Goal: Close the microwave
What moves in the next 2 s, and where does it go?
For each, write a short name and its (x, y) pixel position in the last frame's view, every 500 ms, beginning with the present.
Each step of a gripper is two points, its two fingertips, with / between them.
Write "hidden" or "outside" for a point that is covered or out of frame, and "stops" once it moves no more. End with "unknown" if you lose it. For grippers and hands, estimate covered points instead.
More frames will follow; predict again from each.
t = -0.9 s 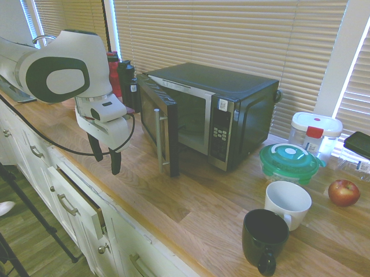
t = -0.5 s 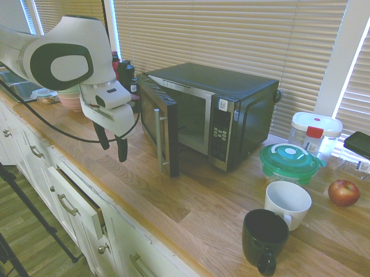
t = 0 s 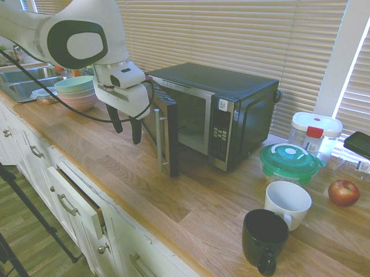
microwave door: (157, 123) (166, 121) (172, 118) stops
robot gripper: (120, 132)/(136, 143) (140, 125)/(159, 134) (170, 113)/(190, 121) (176, 112)/(196, 120) (164, 114)/(183, 121)

